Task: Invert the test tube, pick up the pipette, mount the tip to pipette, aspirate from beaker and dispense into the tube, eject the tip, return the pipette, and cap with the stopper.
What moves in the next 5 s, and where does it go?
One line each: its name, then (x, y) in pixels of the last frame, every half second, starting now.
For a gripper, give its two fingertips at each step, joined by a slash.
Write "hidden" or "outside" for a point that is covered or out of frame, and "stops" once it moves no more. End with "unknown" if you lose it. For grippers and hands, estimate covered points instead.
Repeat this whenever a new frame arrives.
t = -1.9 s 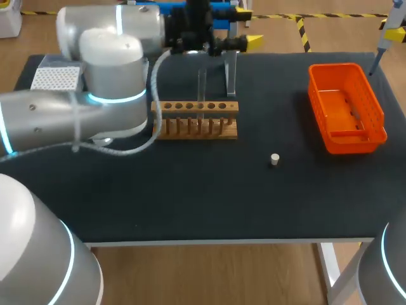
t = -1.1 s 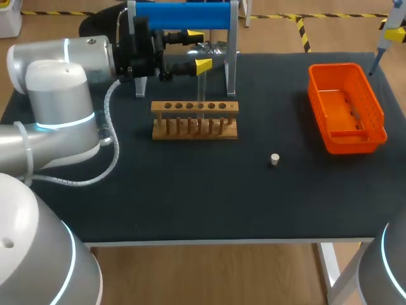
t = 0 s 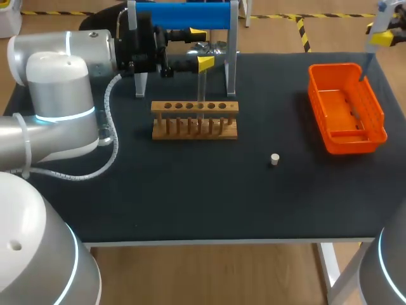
white and blue pipette: (378, 34) (325, 45) (278, 56) (245, 58) (225, 59) (214, 58) (207, 58) stops
robot's left gripper: (207, 36)/(214, 57) (207, 36)/(214, 57) (207, 36)/(214, 57) (207, 36)/(214, 57) (207, 36)/(214, 57) (207, 36)/(214, 57) (207, 36)/(214, 57) (208, 38)/(213, 54) (210, 44)/(212, 50) stops
robot's right gripper: (369, 38)/(365, 31) (314, 53)/(311, 46) (267, 64)/(265, 57) (232, 65)/(230, 58) (214, 67)/(212, 61) (203, 65)/(201, 59) (197, 66)/(195, 60) (195, 67)/(193, 61) (194, 68)/(193, 62) (205, 73)/(197, 54) (241, 59)/(240, 40)

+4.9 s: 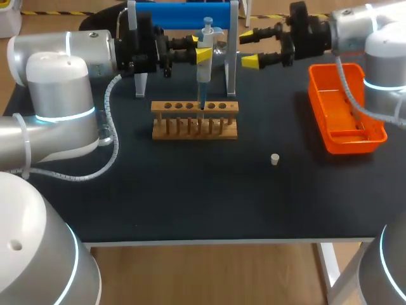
white and blue pipette: (205, 59) (205, 59) (205, 59) (205, 59) (205, 59) (179, 51) (162, 44) (149, 36) (136, 29) (144, 29) (148, 29)
robot's left gripper: (210, 44)/(212, 49) (210, 44)/(212, 49) (210, 44)/(212, 49) (210, 44)/(212, 49) (210, 44)/(212, 49) (189, 37)/(191, 42) (141, 25)/(146, 30) (130, 14)/(136, 18) (134, 10)/(141, 13) (141, 9)/(148, 12) (144, 5)/(152, 7)
robot's right gripper: (238, 62)/(235, 43) (231, 43)/(237, 23) (218, 36)/(226, 17) (212, 33)/(221, 13) stops

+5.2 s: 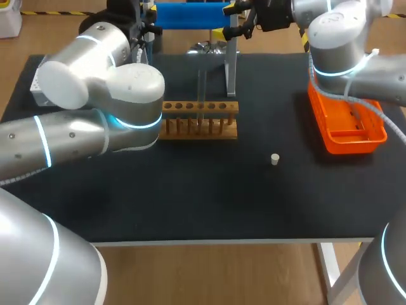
robot's left gripper: (145, 5)/(153, 7) (145, 6)/(153, 7) (146, 9)/(154, 10) (147, 10)/(155, 11) (147, 14)/(155, 14) (148, 16)/(155, 17) (144, 13)/(164, 15) outside/(169, 2) outside (155, 16)/(178, 35) (174, 42)/(182, 65)

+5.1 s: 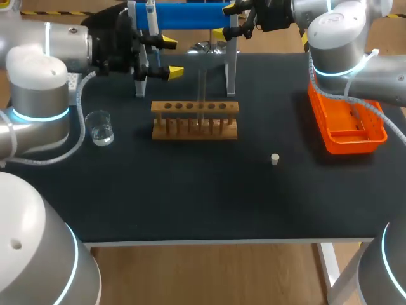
robot's left gripper: (177, 45)/(183, 68) (188, 50)/(189, 71) (195, 57)/(200, 78) (202, 68)/(207, 89) (206, 72)/(212, 93) (212, 74)/(217, 95) stops
robot's right gripper: (212, 33)/(221, 14) (212, 33)/(221, 14) (212, 33)/(221, 14) (212, 33)/(221, 14) (212, 33)/(221, 14) (212, 33)/(221, 14) (212, 33)/(221, 14) (212, 33)/(221, 14) (229, 52)/(239, 31) (271, 100)/(283, 79) (293, 150)/(305, 127)

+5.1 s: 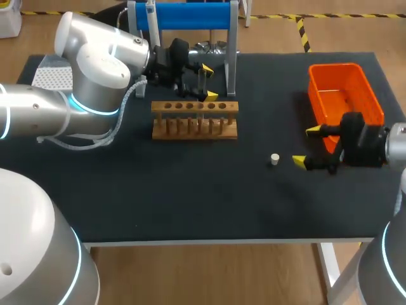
small white stopper: (275, 159) (275, 159) (275, 159) (275, 159) (275, 159) (275, 159) (275, 159) (275, 159) (272, 154) (270, 137) (266, 99)
robot's right gripper: (293, 156)/(304, 133) (281, 171)/(293, 149) (270, 172)/(282, 151) (266, 167)/(277, 151) (269, 163)/(276, 153) (268, 162)/(275, 153) (267, 162)/(273, 154) (268, 162)/(273, 154) (269, 160)/(272, 156) (263, 142)/(265, 138) (261, 102)/(263, 97)

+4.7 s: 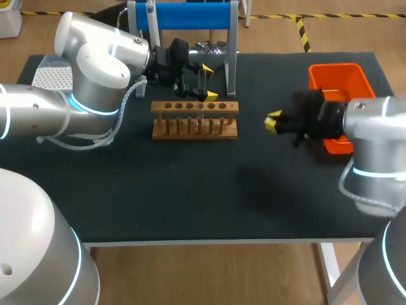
small white stopper: (270, 122) (263, 83) (250, 70) (235, 64) (224, 61) (215, 61) (210, 61) (208, 62) (207, 63) (205, 64) (203, 66)
robot's right gripper: (264, 126)/(266, 122) (258, 87)/(259, 83) (244, 74)/(245, 69) (230, 68)/(230, 64) (218, 65)/(218, 61) (210, 66)/(210, 62) (205, 66)/(204, 62) (202, 67)/(202, 63) (201, 68)/(201, 64) (199, 69)/(199, 65) (198, 71)/(198, 67)

